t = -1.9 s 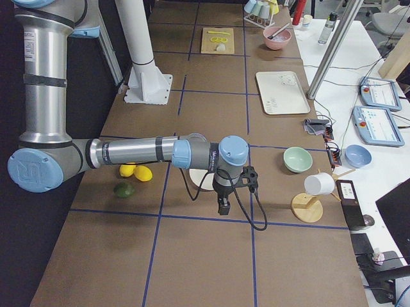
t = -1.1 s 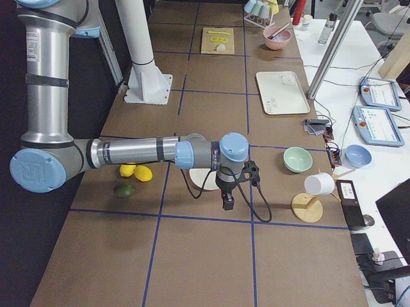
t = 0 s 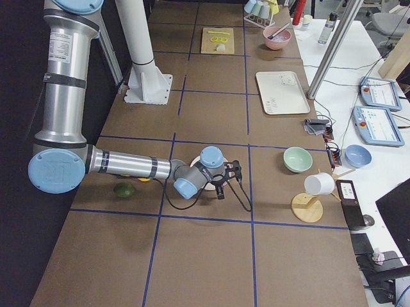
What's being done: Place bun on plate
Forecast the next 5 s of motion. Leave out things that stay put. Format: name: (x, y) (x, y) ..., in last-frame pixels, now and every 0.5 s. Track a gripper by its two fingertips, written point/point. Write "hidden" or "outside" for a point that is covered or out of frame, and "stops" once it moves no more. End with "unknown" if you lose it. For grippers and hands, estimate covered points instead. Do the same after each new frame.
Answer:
round cream plate: (209, 172) (210, 171) (212, 166) (218, 150) (226, 122) (233, 94) (232, 87) (227, 87) (222, 88) stops
right gripper: (221, 199)/(220, 194) (215, 196)/(215, 193) (217, 190)/(217, 187) (223, 172)/(223, 169) (229, 141)/(229, 138) (234, 110)/(234, 107) (234, 103)/(234, 100) (233, 105)/(233, 102) (231, 107)/(231, 103) (245, 130)/(246, 126) (253, 159)/(255, 156)

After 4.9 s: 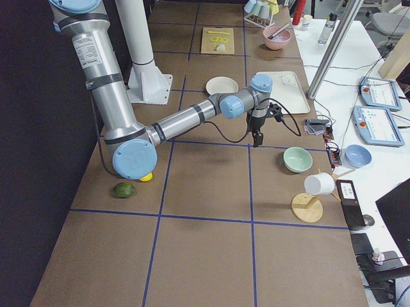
small white bun: (220, 47) (220, 47) (220, 47) (220, 47) (220, 47) (220, 47) (220, 47) (222, 48) (222, 55) (222, 69) (222, 83)
right gripper: (257, 147)/(259, 144) (243, 193)/(244, 189) (234, 213)/(234, 209) (229, 218)/(229, 214) (224, 223)/(224, 218) stops
left gripper: outside outside outside outside (225, 44)/(225, 41) (223, 47)/(223, 44) (220, 50)/(221, 47) (221, 51)/(222, 47) (222, 57)/(223, 54) (223, 72)/(223, 68) (223, 86)/(223, 82)

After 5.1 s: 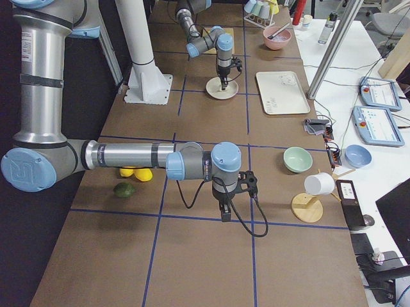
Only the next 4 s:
left gripper: (224, 90)/(224, 86) (225, 83)/(225, 79) (226, 76)/(226, 73) (226, 72)/(227, 69) outside outside outside outside outside

